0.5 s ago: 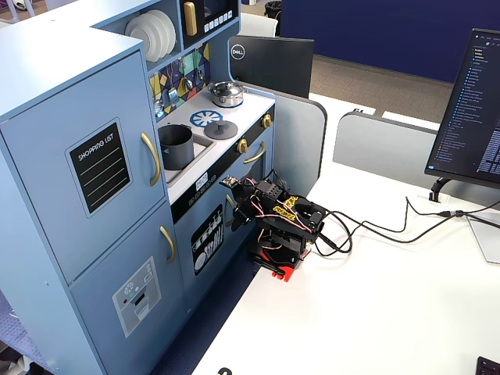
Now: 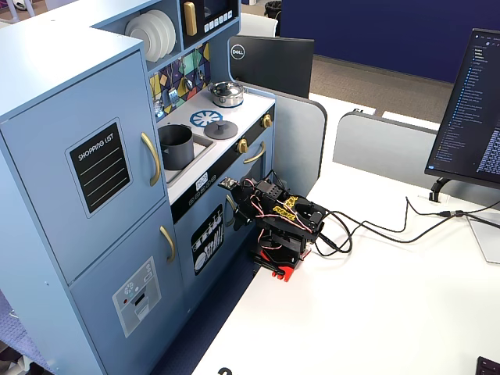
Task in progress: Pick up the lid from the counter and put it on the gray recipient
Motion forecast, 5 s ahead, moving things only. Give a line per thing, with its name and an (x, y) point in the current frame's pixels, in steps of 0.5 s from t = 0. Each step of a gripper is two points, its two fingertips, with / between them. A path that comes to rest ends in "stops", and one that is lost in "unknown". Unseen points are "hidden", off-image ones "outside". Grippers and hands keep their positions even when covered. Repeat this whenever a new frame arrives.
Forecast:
gray lid: (221, 130) (221, 130) (221, 130) (221, 130) (221, 130) (221, 130) (221, 128) (216, 124) (200, 118) (185, 112) (176, 126)
black robot gripper: (234, 230)/(236, 229) (232, 186)/(234, 184) (230, 141)/(233, 139) (219, 127)/(237, 123) (213, 128)/(231, 125) (209, 127)/(225, 124) (211, 124)/(223, 121) (210, 120)/(215, 118) (195, 115)/(200, 112) (180, 109)/(184, 105) (170, 123)/(174, 119)

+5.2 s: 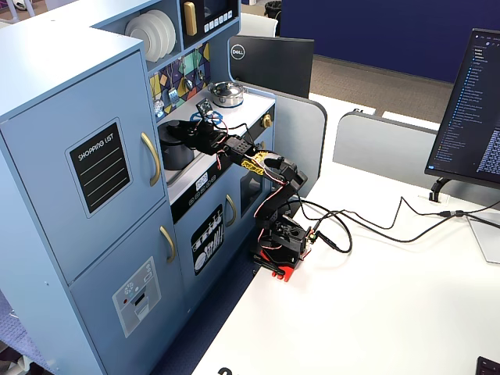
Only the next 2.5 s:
black robot gripper: (166, 129)/(170, 124) (168, 133)/(173, 126) (169, 138)/(175, 127) (184, 161)/(189, 152) (208, 196)/(212, 191) (233, 231)/(235, 230)

